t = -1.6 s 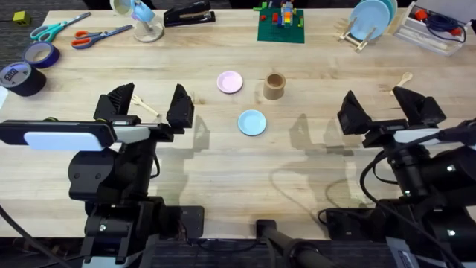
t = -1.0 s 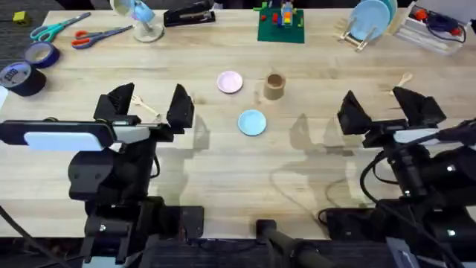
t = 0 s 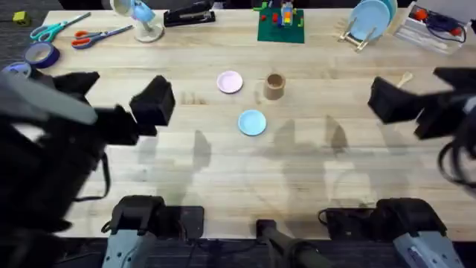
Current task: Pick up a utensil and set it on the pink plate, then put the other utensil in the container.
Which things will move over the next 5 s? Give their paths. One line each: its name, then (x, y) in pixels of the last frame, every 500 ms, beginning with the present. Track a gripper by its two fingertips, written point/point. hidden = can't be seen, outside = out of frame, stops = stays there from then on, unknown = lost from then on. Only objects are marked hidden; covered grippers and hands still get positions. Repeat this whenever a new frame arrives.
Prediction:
robot's left gripper: (97, 74)/(153, 75) (90, 44)/(149, 44) (116, 57)/(165, 55) (121, 71)/(167, 65) (116, 93)/(157, 75) (117, 111)/(149, 87) (124, 112)/(151, 90) (127, 108)/(152, 86) (128, 110)/(151, 88) (132, 116)/(154, 94) (132, 119)/(153, 96)
robot's right gripper: (380, 78)/(435, 70) (387, 48)/(443, 38) (376, 47)/(426, 39) stops

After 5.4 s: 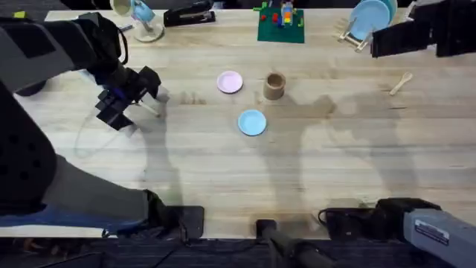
wooden fork: (145, 106) (143, 105) (136, 102) (136, 81) (165, 59) (209, 49) (227, 55) (230, 67) (231, 74) (230, 78) (228, 78)
robot's left gripper: (129, 121)/(150, 97) (137, 110)/(139, 108) (137, 113)/(137, 113) (130, 87)/(130, 87) (165, 52)/(165, 52) (211, 46)/(211, 46) (230, 53)/(230, 53) (232, 63)/(232, 63) (233, 72)/(234, 72) (230, 75)/(230, 75) (226, 75)/(232, 76)

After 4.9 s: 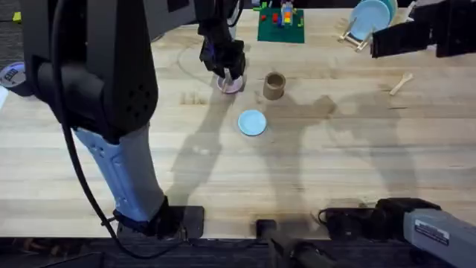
robot's left gripper: (226, 75)/(232, 76) (225, 78)/(234, 79) (207, 52)/(242, 55) (176, 48)/(221, 53) (144, 62)/(197, 71) (110, 81)/(171, 93) (118, 72)/(177, 94) stops
robot's right gripper: (376, 47)/(426, 39) (376, 47)/(426, 39) (376, 47)/(426, 39) (376, 47)/(426, 39) (376, 47)/(426, 39) (376, 47)/(426, 39) (375, 59)/(424, 52) (424, 61)/outside (417, 69)/(459, 90) (405, 63)/(437, 83) (406, 51)/(436, 72)

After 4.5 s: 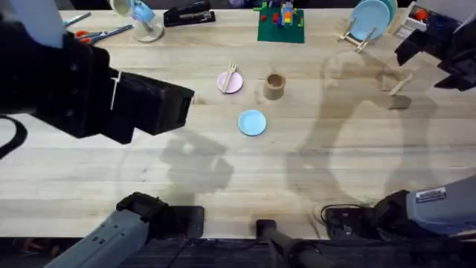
wooden spoon: (402, 83) (402, 83) (402, 83) (402, 83) (401, 85) (400, 88) (397, 79) (391, 53) (364, 38) (351, 37) (341, 34)
robot's right gripper: (405, 63)/(437, 83) (406, 51)/(436, 72) (388, 66)/(413, 87) (387, 69)/(410, 91) (391, 71)/(413, 92) (408, 85)/(408, 85) (405, 81)/(405, 81) (408, 44)/(408, 44) (364, 35)/(365, 35) (349, 36)/(349, 36) (338, 38)/(338, 38)

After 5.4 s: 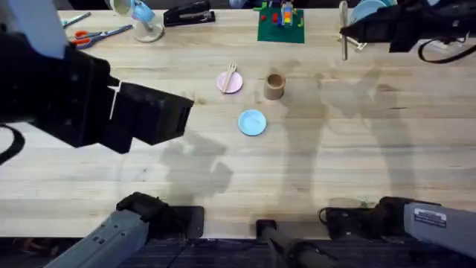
wooden spoon: (344, 28) (356, 30) (323, 42) (295, 52) (287, 55) (279, 63) (271, 71) (269, 75) (269, 80) stops
robot's right gripper: (345, 28)/(345, 28) (359, 27)/(359, 27) (322, 47)/(322, 47) (296, 55)/(296, 55) (289, 56)/(289, 56) (274, 62)/(274, 62) (272, 68)/(272, 68) (271, 74)/(271, 72) (273, 81)/(272, 63) (292, 65)/(289, 45) (302, 22)/(308, 15)

